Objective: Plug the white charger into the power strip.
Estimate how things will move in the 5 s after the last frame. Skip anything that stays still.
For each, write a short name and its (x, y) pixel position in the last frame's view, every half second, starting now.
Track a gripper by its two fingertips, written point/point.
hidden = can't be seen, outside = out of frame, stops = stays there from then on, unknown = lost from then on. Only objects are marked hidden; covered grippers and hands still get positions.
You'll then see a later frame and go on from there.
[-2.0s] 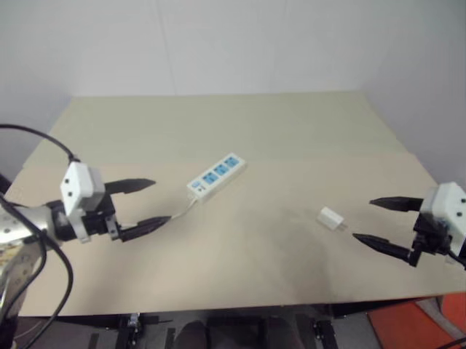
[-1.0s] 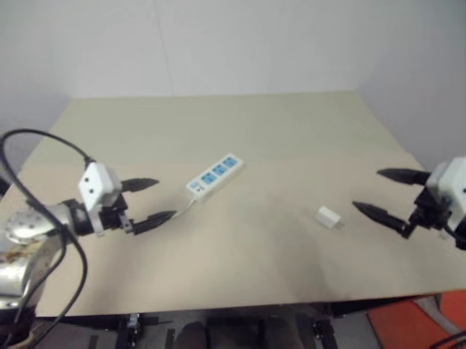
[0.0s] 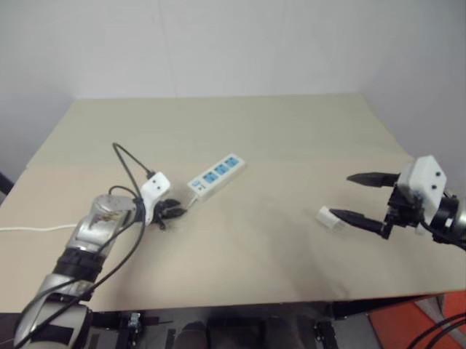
white power strip with blue sockets: (216, 177) (228, 205) (233, 217) (233, 217) (233, 217) (233, 216) (233, 219) (244, 238) stops
left gripper: (181, 203)/(187, 211) (185, 234)/(188, 239) (187, 227)/(190, 245) (206, 204)/(217, 232) (211, 209)/(221, 234) (211, 211)/(221, 234) (211, 214)/(221, 236) (220, 227)/(224, 256) stops
right gripper: (347, 178)/(328, 210) (344, 181)/(328, 213) (341, 179)/(327, 212) (343, 177)/(327, 209) (341, 172)/(325, 207) (340, 171)/(324, 206) (339, 171)/(324, 205) (330, 173)/(317, 203) (331, 182)/(314, 204) (334, 204)/(319, 224) (330, 210)/(317, 226)

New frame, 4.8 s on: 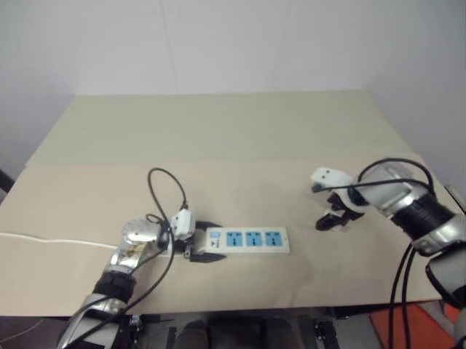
white charger: (331, 219) (333, 220) (310, 201) (267, 201) (242, 214) (233, 221) (228, 226) (227, 227) (227, 229) (230, 231) (231, 232)
right gripper: (331, 209)/(316, 228) (328, 212)/(318, 224) (303, 193)/(295, 201) (261, 190)/(255, 201) (236, 202)/(231, 214) (227, 210)/(221, 223) (222, 215)/(217, 228) (220, 216)/(216, 230) (221, 218)/(216, 232) (223, 220)/(220, 236) (225, 220)/(223, 244)

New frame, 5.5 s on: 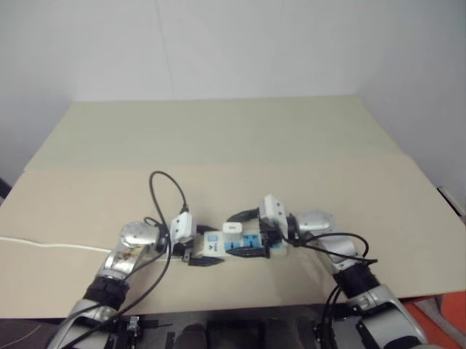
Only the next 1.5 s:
left gripper: (220, 230)/(225, 260) (208, 224)/(214, 253) (192, 215)/(199, 244) (178, 206)/(188, 233)
right gripper: (226, 220)/(225, 252) (256, 217)/(251, 247) (293, 212)/(284, 241) (326, 208)/(312, 235)

